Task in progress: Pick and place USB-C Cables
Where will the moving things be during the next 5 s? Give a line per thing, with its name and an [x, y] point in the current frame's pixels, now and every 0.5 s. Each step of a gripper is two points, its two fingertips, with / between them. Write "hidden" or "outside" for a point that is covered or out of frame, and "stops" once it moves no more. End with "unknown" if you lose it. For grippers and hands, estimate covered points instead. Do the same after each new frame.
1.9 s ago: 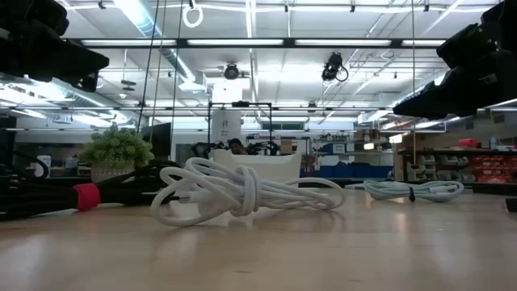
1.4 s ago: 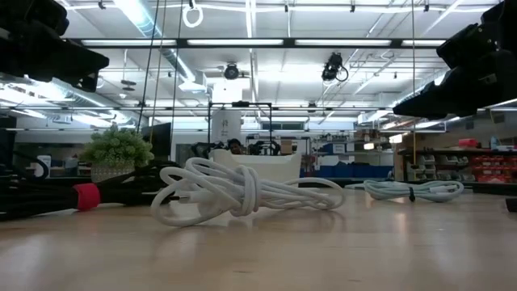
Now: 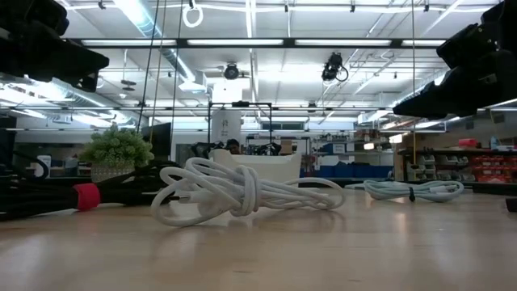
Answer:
pale blue cable with black tie: [413, 191] [413, 191] [413, 191] [413, 191] [413, 191] [413, 191] [413, 191] [413, 191] [414, 191] [398, 184] [329, 159]
robot's right gripper: [399, 109]/[393, 111] [399, 109]/[393, 111] [399, 109]/[393, 111] [399, 109]/[393, 111] [391, 70]/[386, 80] [379, 62]/[377, 74] [382, 127]/[379, 134] [399, 165]/[391, 166] [421, 195]/[411, 192] [414, 199]/[412, 198] [310, 140]/[309, 139]

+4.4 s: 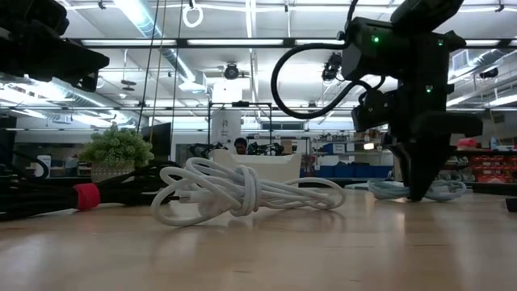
pale blue cable with black tie: [416, 191] [347, 165] [279, 140] hidden hidden hidden hidden hidden hidden hidden hidden
white knotted cable: [242, 192] [242, 192] [242, 192] [242, 192] [242, 192] [242, 192] [242, 192] [242, 192] [244, 193] [243, 176] [242, 138]
robot's right gripper: [418, 200]/[414, 199] [333, 149]/[332, 148] [267, 139]/[267, 137] [241, 157]/[241, 155] [249, 168]/[247, 161] [225, 139]/[225, 139] [239, 129]/[234, 138] [259, 123]/[237, 138] [278, 194]/[255, 191] [261, 192]/[259, 191] [247, 108]/[247, 108]

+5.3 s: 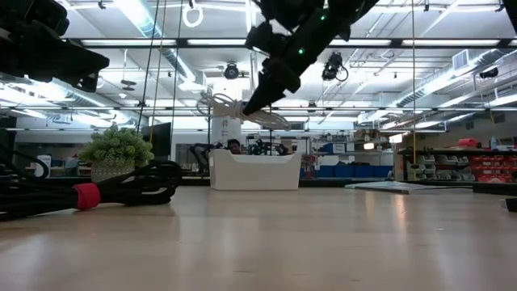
white knotted cable: [241, 112] [249, 128] [247, 154] hidden hidden hidden hidden hidden hidden hidden hidden
black coiled cable: [512, 205] [512, 205] [512, 205] [512, 205] [512, 205] [512, 205] [512, 205] [512, 205] [512, 205] [512, 203] [479, 184]
robot's right gripper: [246, 114]/[246, 113] [253, 126]/[253, 126] [251, 164]/[252, 163] [258, 162]/[259, 159] [224, 133]/[224, 133] [189, 123]/[188, 128] [380, 109]/[345, 129] outside/[504, 107] outside outside outside

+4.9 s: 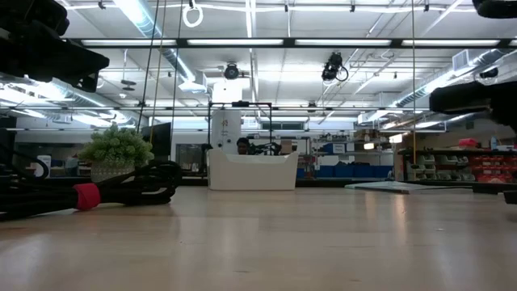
black coiled cable: [511, 197] [347, 131] [254, 129] [226, 91] [241, 133] [251, 157] [252, 161] [252, 161] [271, 168] stops
white plastic bin: [252, 171] [252, 171] [252, 171] [252, 171] [252, 171] [259, 171] [259, 171] [259, 171] [271, 171] stops
robot's right gripper: outside [379, 159]/[366, 152] [276, 146]/[273, 141] [235, 108]/[236, 104] [244, 145]/[245, 142] [264, 165]/[264, 160] [257, 145]/[258, 139] [233, 141]/[236, 140] [241, 143]/[241, 143] [218, 122]/[219, 123] [244, 101]/[244, 101]

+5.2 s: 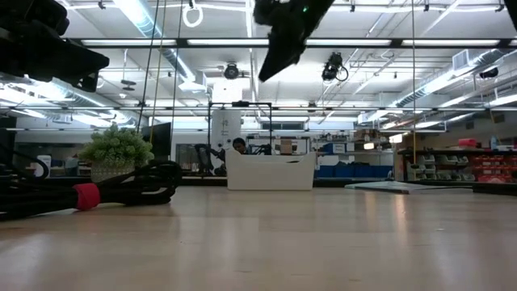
robot's left gripper: [106, 62]/[102, 60] [106, 62]/[102, 60] [106, 62]/[102, 60] [106, 62]/[102, 60] [106, 62]/[102, 60] [108, 50]/[105, 45] [112, 53]/[109, 48] [110, 64]/[106, 59] [93, 85]/[89, 78] [72, 89]/[69, 84] [78, 148]/[78, 138]
robot's right gripper: [259, 81]/[259, 82] [298, 55]/[298, 56] [336, 40]/[336, 42] [374, 47]/[372, 50] [392, 49]/[390, 53] [411, 61]/[407, 65] [413, 56]/[409, 60] stops

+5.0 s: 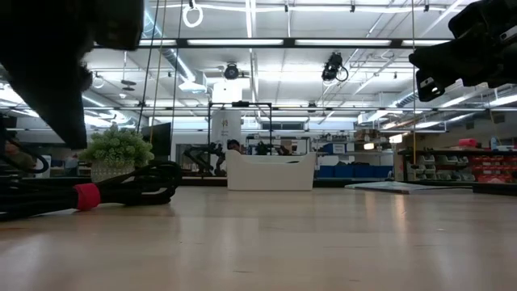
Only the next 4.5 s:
black cable with red strap: [85, 193] [85, 193] [82, 192] [137, 162] [192, 132] [226, 128] [247, 142] [267, 156] [270, 161] [271, 163]
robot's left gripper: [78, 148]/[78, 138] [87, 169]/[98, 167] [80, 193]/[88, 197] [79, 195]/[80, 197] [180, 117]/[180, 120] [239, 126]/[239, 127] [273, 106]/[274, 107] [263, 158]/[264, 159] [267, 126]/[271, 131] [242, 84]/[242, 81]

